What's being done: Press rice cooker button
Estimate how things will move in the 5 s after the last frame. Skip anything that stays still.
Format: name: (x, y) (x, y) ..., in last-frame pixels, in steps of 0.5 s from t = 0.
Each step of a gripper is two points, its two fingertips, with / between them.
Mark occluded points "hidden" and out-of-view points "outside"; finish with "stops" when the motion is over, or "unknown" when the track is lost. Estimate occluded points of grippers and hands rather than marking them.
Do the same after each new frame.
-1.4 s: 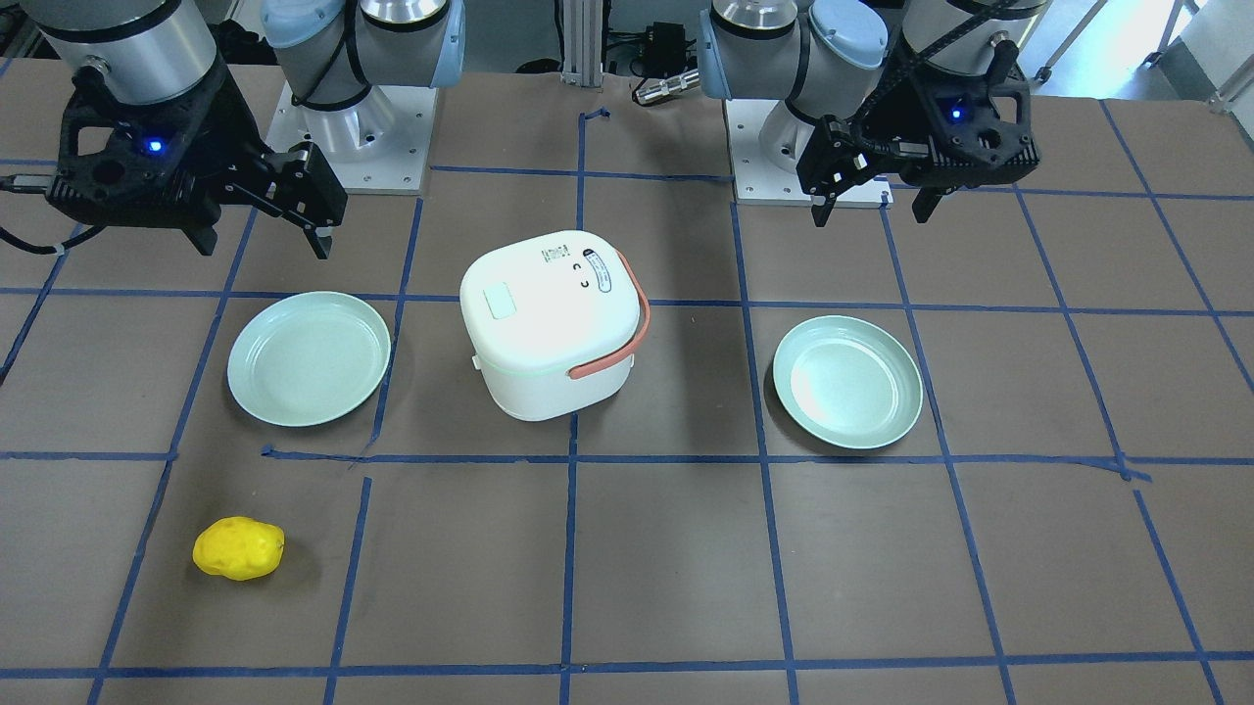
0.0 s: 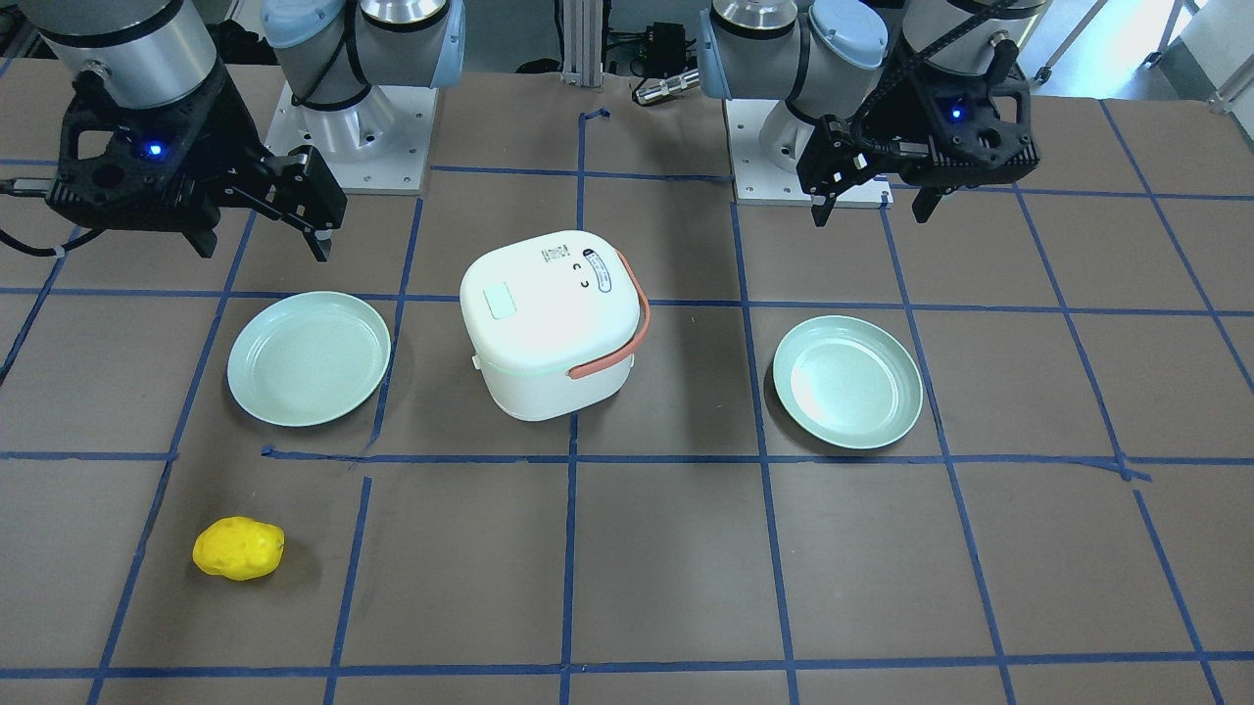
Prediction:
robot's right gripper: (320, 254)/(215, 249) (331, 255)/(227, 250) (395, 263)/(328, 261) (431, 265)/(430, 265) (483, 276)/(483, 276) (496, 289)/(496, 289) (497, 290)/(497, 290) (497, 294)/(497, 294) (498, 298)/(498, 298) (502, 288)/(502, 288) (499, 250)/(482, 250)

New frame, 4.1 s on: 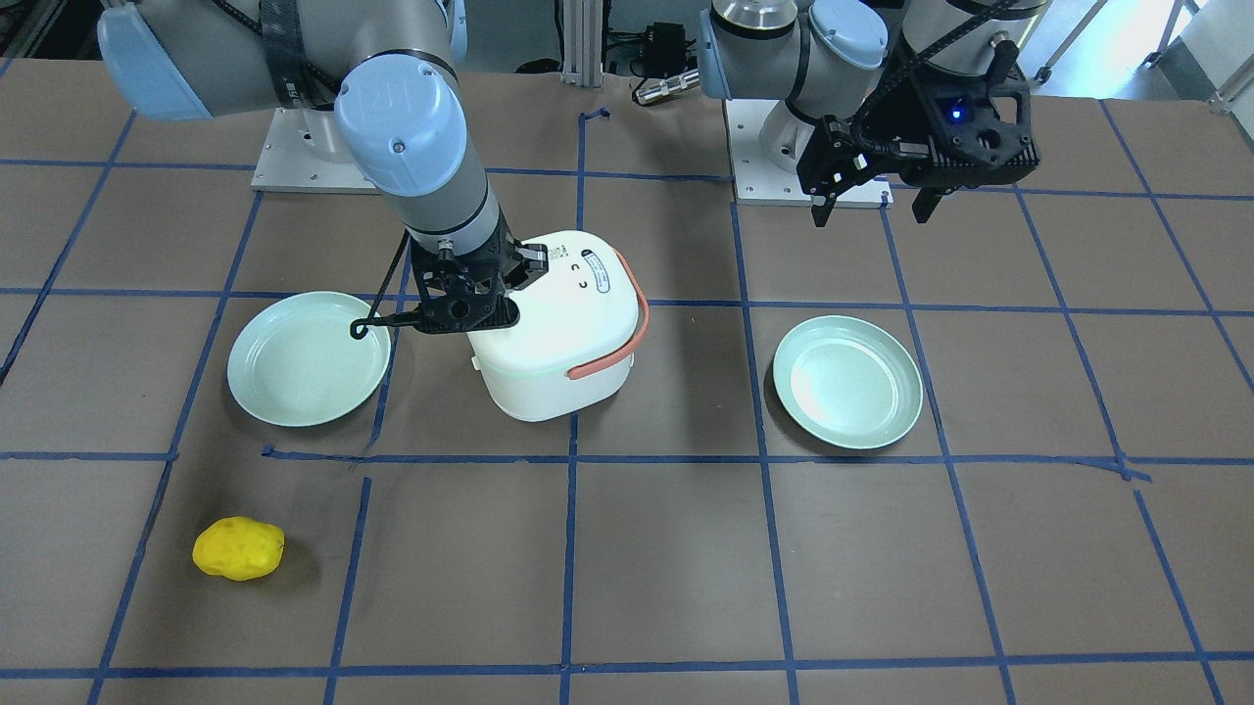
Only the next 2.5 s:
robot's right gripper: (498, 300)/(498, 300) (501, 275)/(501, 275) (497, 243)/(461, 242) (424, 259)/(324, 252) (336, 279)/(232, 267) (330, 273)/(227, 260)

